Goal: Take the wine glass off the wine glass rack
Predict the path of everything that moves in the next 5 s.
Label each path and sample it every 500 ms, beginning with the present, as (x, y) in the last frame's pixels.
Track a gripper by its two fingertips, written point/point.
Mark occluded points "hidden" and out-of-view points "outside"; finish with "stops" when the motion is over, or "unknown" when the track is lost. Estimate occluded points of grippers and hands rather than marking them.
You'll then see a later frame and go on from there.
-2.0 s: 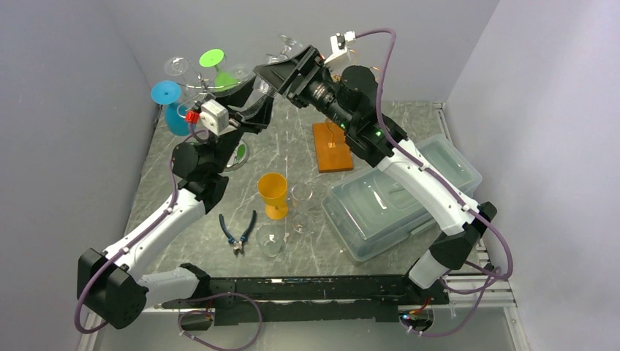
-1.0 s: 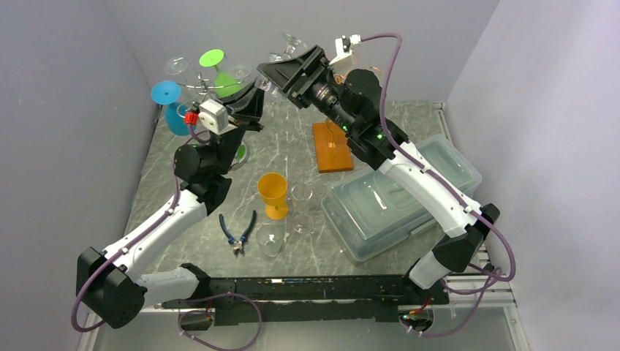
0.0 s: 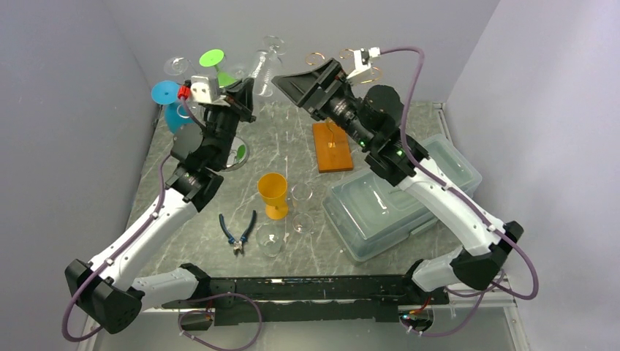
clear wine glass: (266, 69) (249, 80) (231, 139) (208, 187) (208, 196) (226, 203) (233, 208) stops
robot's left gripper: (250, 78)/(250, 78) (233, 87)/(233, 87) (211, 146)/(211, 146) (206, 192)/(206, 192) (217, 196)/(217, 196) (221, 200)/(221, 200) (222, 208)/(222, 208) (222, 207)/(226, 206) (212, 199)/(230, 195) (188, 160)/(221, 151) (161, 116)/(196, 103)
robot's right gripper: (275, 77)/(291, 90) (298, 91)/(318, 97) (311, 111)/(337, 110) (310, 127)/(337, 124) (314, 137)/(341, 133) (314, 141)/(342, 136) (312, 145)/(339, 140) stops

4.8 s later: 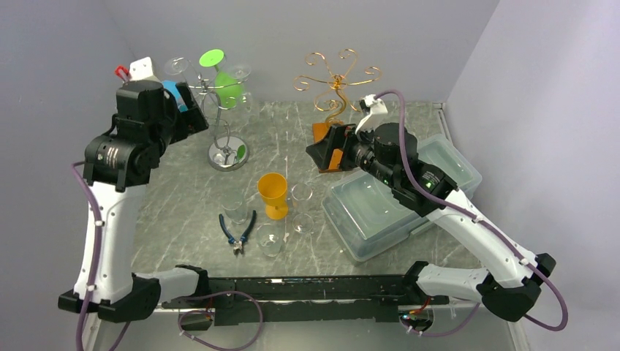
robot's left gripper: (166, 128)/(202, 115) (145, 115)/(178, 100) (150, 104)/(182, 90) (154, 102)/(183, 89) (157, 101)/(181, 90) (155, 95)/(179, 84) (151, 94)/(174, 81) (148, 92)/(171, 78) (152, 93)/(175, 79) (149, 91)/(172, 77) (157, 91)/(179, 77)

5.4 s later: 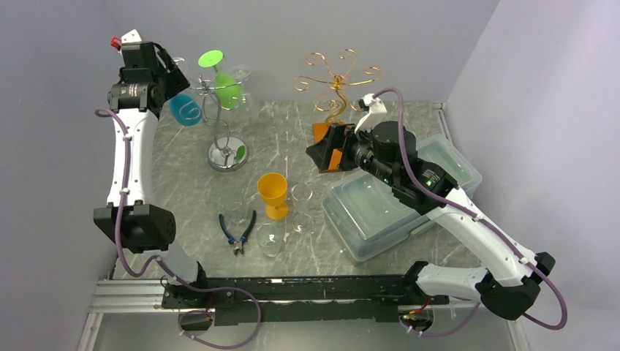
blue wine glass: (179, 103) (179, 103) (180, 101) (183, 104) (183, 114) (184, 135) (204, 152) (239, 151) (279, 123) (300, 114) (305, 110)
robot's left gripper: (160, 96)/(182, 82) (160, 97)/(182, 83) (156, 87)/(179, 74) (159, 94)/(182, 81) (160, 106)/(184, 93) (159, 122)/(184, 109) (170, 148)/(195, 136) (209, 142)/(226, 130) (244, 114)/(250, 99) (264, 104)/(266, 88) (270, 104)/(269, 87)
robot's right gripper: (308, 148)/(336, 144) (308, 150)/(336, 146) (309, 149)/(336, 145) (309, 149)/(336, 145) (307, 151)/(334, 147) (304, 153)/(331, 149) (298, 158)/(325, 152) (299, 152)/(325, 147) (315, 132)/(330, 130) (319, 122)/(329, 123) (320, 115)/(326, 117)

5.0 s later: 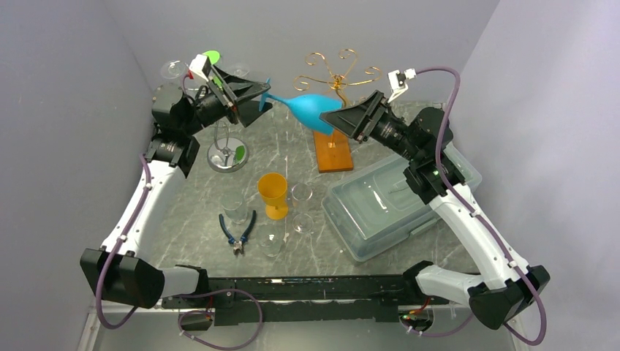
blue wine glass: (305, 110) (308, 117) (310, 129) (307, 168) (312, 215) (316, 236) (312, 240) stops
robot's left gripper: (271, 104)/(269, 87) (274, 104)/(272, 87) (258, 121)/(271, 106) (225, 131)/(250, 121) (206, 136)/(235, 127) (199, 136)/(229, 127) (198, 139)/(228, 130) (199, 141)/(229, 132) (196, 123)/(227, 113) (204, 74)/(237, 66) (219, 72)/(251, 68)
robot's right gripper: (320, 114)/(325, 117) (323, 114)/(323, 114) (325, 131)/(325, 131) (317, 172)/(317, 172) (320, 218)/(320, 218) (315, 242)/(315, 241) (303, 247)/(303, 247) (296, 249)/(306, 240) (287, 235)/(311, 216) (298, 184)/(327, 170) (298, 184)/(326, 172)

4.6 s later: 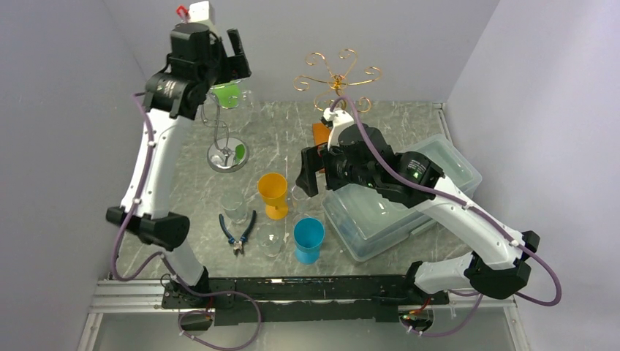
tall clear flute glass: (243, 99) (243, 99) (243, 99) (243, 99) (245, 98) (249, 95) (250, 94) (244, 93) (238, 90) (241, 90) (250, 87)
robot's left gripper: (213, 69)/(246, 62) (220, 73)/(251, 69) (221, 74)/(252, 69) (225, 74)/(248, 70) (228, 72)/(250, 69) (228, 68)/(250, 65) (229, 66)/(252, 64) (222, 67)/(245, 64) (213, 63)/(237, 60) (219, 64)/(241, 61) (228, 60)/(251, 58)

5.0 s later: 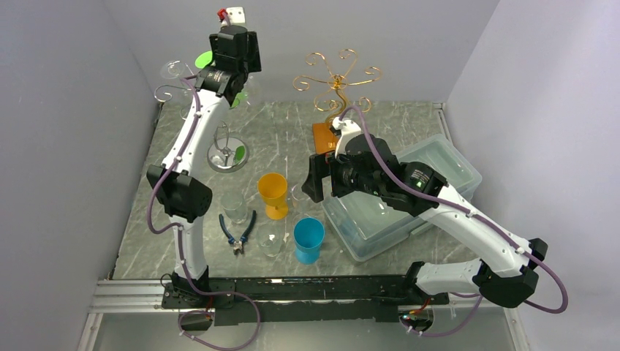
tall clear flute glass: (250, 87) (257, 91) (261, 92) (267, 102) (274, 118) (279, 124) (282, 128) (281, 132) (285, 138) (262, 174) (241, 214)
robot's left gripper: (229, 60)/(251, 58) (238, 61)/(261, 60) (234, 60)/(258, 57) (231, 75)/(253, 69) (239, 101)/(257, 90) (242, 104)/(254, 90) (245, 114)/(252, 97) (244, 120)/(247, 103) (218, 132)/(236, 116) (160, 125)/(191, 111) (136, 120)/(171, 105)
robot's right gripper: (304, 187)/(332, 176) (308, 179)/(337, 170) (307, 166)/(335, 158) (288, 149)/(314, 143) (288, 142)/(305, 140) (296, 138)/(306, 138) (294, 136)/(298, 137) (293, 134)/(293, 134) (295, 140)/(296, 141) (261, 166)/(262, 165) (239, 229)/(241, 227)

